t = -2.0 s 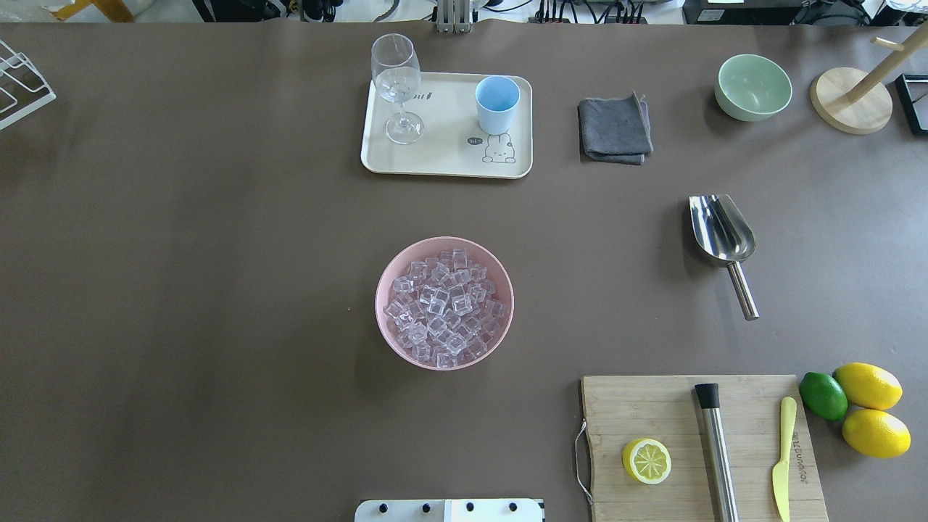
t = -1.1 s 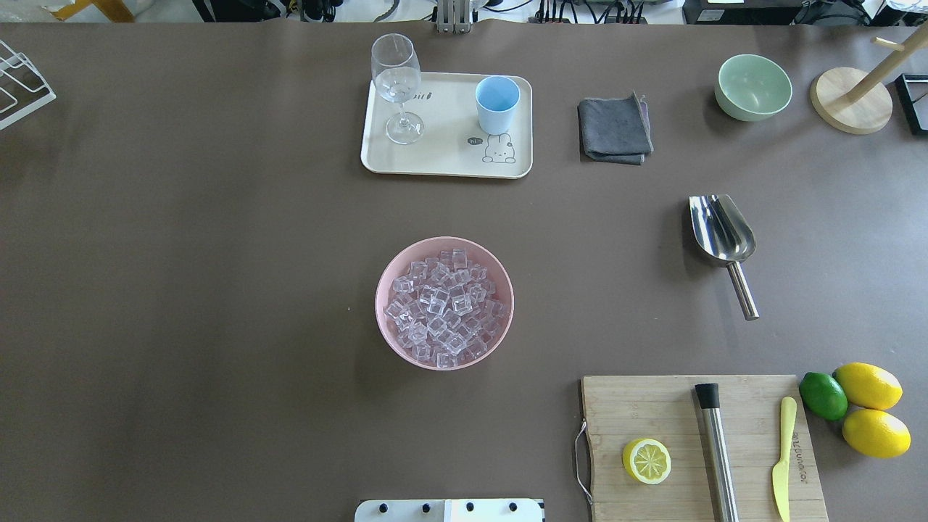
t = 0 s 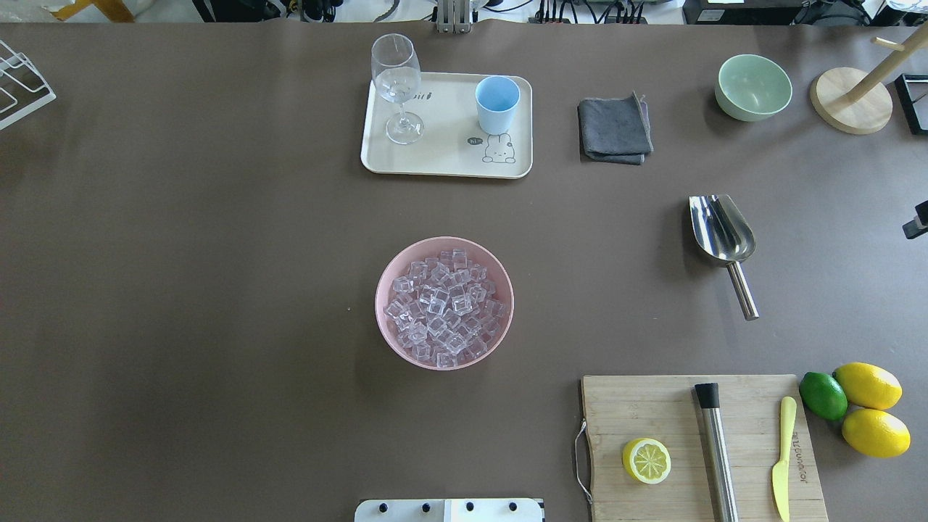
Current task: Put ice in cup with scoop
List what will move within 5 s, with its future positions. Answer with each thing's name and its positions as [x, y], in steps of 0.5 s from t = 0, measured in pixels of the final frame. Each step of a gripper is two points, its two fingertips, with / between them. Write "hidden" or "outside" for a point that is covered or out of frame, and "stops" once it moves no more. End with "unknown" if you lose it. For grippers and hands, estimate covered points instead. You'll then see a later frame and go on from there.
metal ice scoop: [724, 244] [724, 244] [724, 244] [724, 244] [724, 244] [721, 249] [742, 226] [753, 200] [747, 195] [719, 206] [690, 217]
robot's left gripper: outside outside/[14, 222] [104, 218]/[128, 246] [207, 257]/[213, 297] [245, 265]/[242, 313] [273, 251]/[270, 304] [301, 259]/[299, 315] [324, 262]/[323, 317] [346, 269]/[345, 321] [362, 270]/[361, 321] [376, 281]/[377, 331]
robot's right gripper: [915, 234]/outside [837, 245]/[888, 245] [761, 279]/[807, 271] [710, 292]/[757, 282] [705, 293]/[739, 286] [726, 299]/[737, 297] [747, 280]/[759, 278] [764, 257]/[776, 254] [771, 253]/[781, 246] [770, 249]/[777, 240] [745, 231]/[750, 220]

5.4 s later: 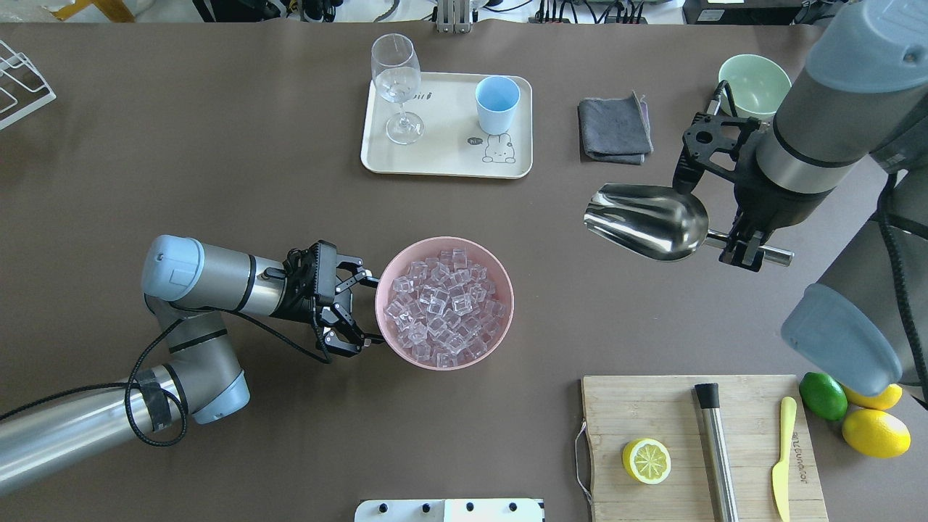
metal ice scoop: [666, 226] [631, 247] [597, 268] [564, 288] [545, 293] [525, 298] [513, 299] [500, 299] [483, 298] [475, 297] [486, 298]
robot's right gripper: [726, 260]/[729, 247] [707, 292]/[709, 277] [661, 299]/[663, 284] [644, 308]/[643, 293] [620, 310]/[619, 295] [605, 314]/[604, 299] [597, 312]/[596, 298] [585, 308]/[585, 295] [565, 302]/[566, 289] [549, 300]/[550, 286] [553, 306]/[554, 292]

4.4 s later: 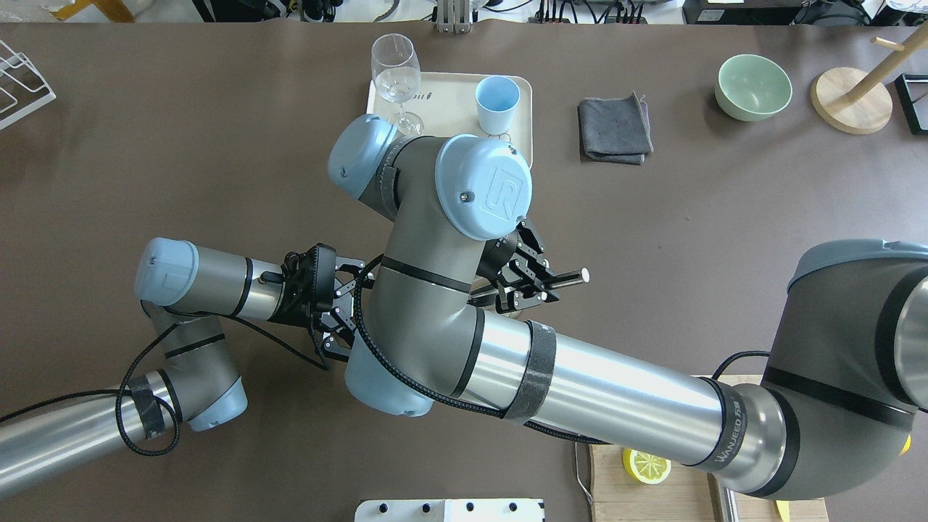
metal ice scoop: [473, 297] [484, 298] [494, 299] [498, 303] [503, 307] [505, 309] [498, 305] [487, 289] [475, 272] [489, 247] [528, 213]
robot's left gripper: [385, 292]/[383, 344] [385, 293]/[383, 345] [385, 293]/[383, 345] [385, 295]/[383, 347] [386, 295]/[385, 346] [385, 282]/[385, 331] [388, 278]/[389, 327] [388, 278]/[389, 327] [389, 279]/[389, 328] [386, 280]/[386, 329] [365, 273]/[366, 323]
robot's right gripper: [553, 300]/[554, 286] [549, 304]/[550, 291] [560, 310]/[561, 297] [556, 314]/[557, 301] [561, 320]/[563, 307] [562, 322]/[565, 309] [549, 325]/[553, 313] [544, 328]/[548, 315] [527, 323]/[532, 311] [523, 287]/[530, 276] [539, 263]/[547, 253]

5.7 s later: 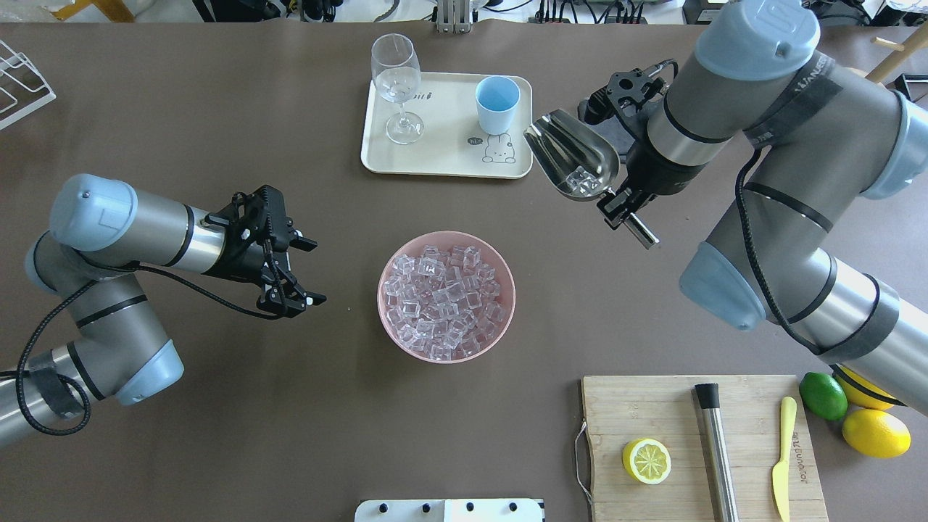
metal ice scoop: [581, 165] [574, 147] [556, 126] [539, 119] [532, 122] [525, 122] [518, 117] [518, 112] [553, 104] [639, 120] [715, 160]
robot's left gripper: [313, 251]/[320, 299] [258, 230]/[276, 274] [215, 204]/[241, 246] [154, 180]/[188, 218] [70, 187]/[108, 218] outside/[24, 221] outside outside outside outside outside
robot's right gripper: [609, 225]/[619, 218] [606, 210]/[618, 204] [574, 169]/[586, 165] [557, 158]/[569, 154] [558, 166]/[571, 162] [548, 160]/[561, 156] [540, 153]/[553, 149] [538, 149]/[551, 145] [570, 137]/[583, 133] [660, 159]/[674, 155] [741, 214]/[755, 211]

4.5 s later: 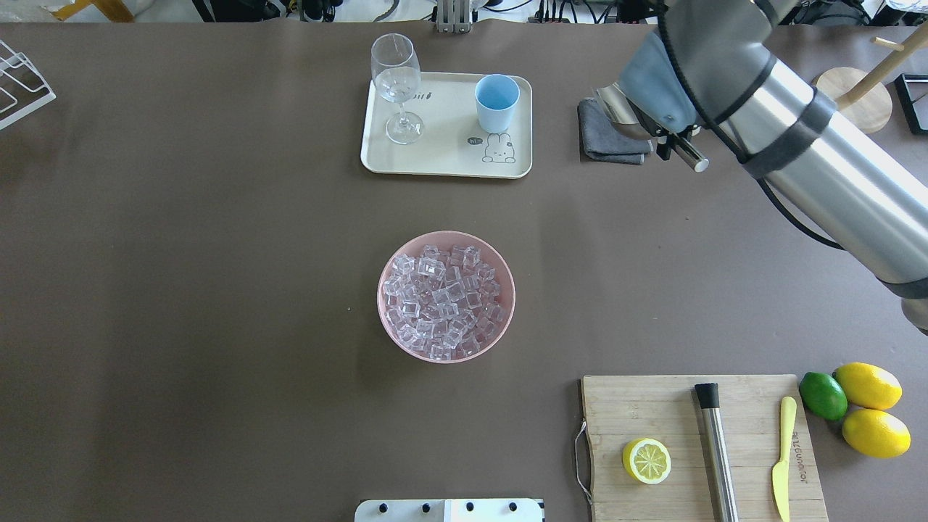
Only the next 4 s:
metal ice scoop: [641, 120] [716, 161] [752, 192] [750, 217] [737, 241] [733, 247] [734, 248] [737, 250] [741, 251]
robot's right gripper: [663, 160]/[676, 156] [742, 215]/[756, 212] [761, 239]/[775, 239] [753, 278]/[767, 278] [743, 294]/[756, 294] [737, 294]/[757, 294] [729, 290]/[764, 288] [765, 224]/[821, 224] [914, 173]/outside

